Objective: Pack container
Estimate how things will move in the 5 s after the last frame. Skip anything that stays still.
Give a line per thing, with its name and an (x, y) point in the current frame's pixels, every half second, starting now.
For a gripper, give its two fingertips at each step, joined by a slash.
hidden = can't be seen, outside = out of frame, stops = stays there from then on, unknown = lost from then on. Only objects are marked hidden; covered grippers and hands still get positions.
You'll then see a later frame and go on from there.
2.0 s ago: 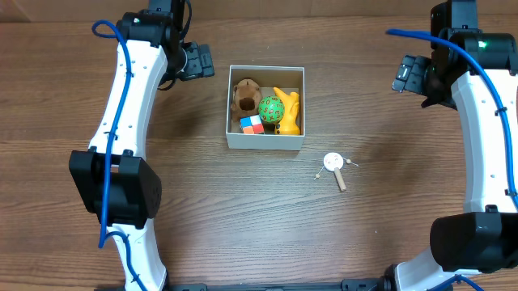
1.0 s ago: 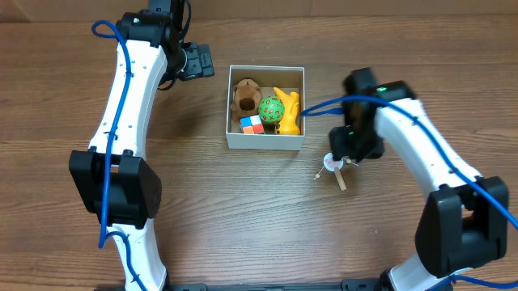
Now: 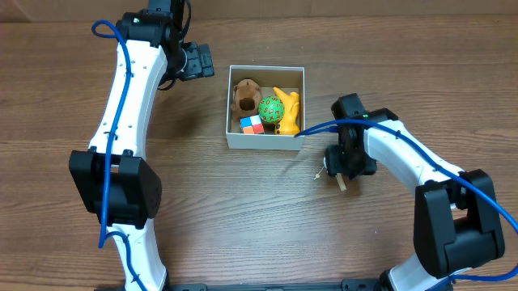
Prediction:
white rattle drum with wooden handle: (335, 167) (335, 167) (343, 167) hidden (318, 95) (266, 96) (254, 101) (247, 114) (246, 122) stops
robot's right gripper: (333, 173)/(356, 171) (335, 181)/(356, 180) (344, 179)/(348, 179) (346, 140)/(349, 140) (318, 116)/(322, 115) (273, 113)/(276, 112) (255, 124)/(258, 122) (250, 121)/(257, 117) (251, 118)/(261, 113) (258, 125)/(258, 125) (247, 131)/(247, 131)

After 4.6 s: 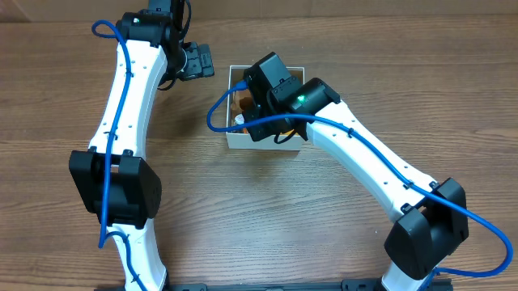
robot's right gripper: (254, 124)/(254, 124) (245, 132)/(245, 132) (244, 139)/(244, 139) (249, 138)/(249, 138) (244, 137)/(245, 137) (250, 132)/(250, 132) (257, 128)/(258, 127) (266, 111)/(273, 109) (270, 97)/(270, 97) (269, 107)/(269, 107) (269, 103)/(272, 103)

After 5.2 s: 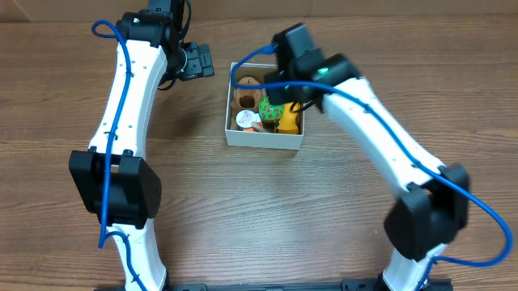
robot's right gripper: (275, 86)/(282, 85) (340, 52)/(381, 58) (342, 51)/(382, 58) (342, 52)/(382, 58) (357, 24)/(402, 32) (446, 59)/outside (393, 142)/(453, 130) (374, 157)/(425, 148) (371, 159)/(422, 150) (364, 162)/(408, 154) (359, 167)/(402, 160)

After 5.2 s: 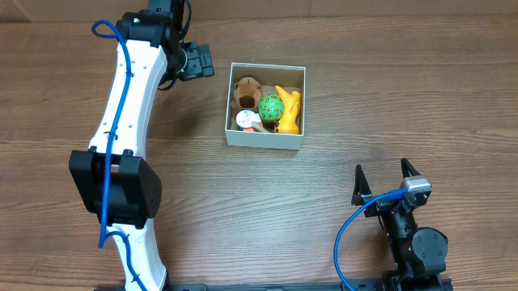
robot's left gripper: (167, 79)/(207, 70) (167, 79)/(207, 70) (162, 70)/(205, 62) (68, 90)/(137, 78) (56, 178)/(110, 158) (100, 162)/(145, 152) (119, 168)/(162, 163) (123, 171)/(169, 169) stops

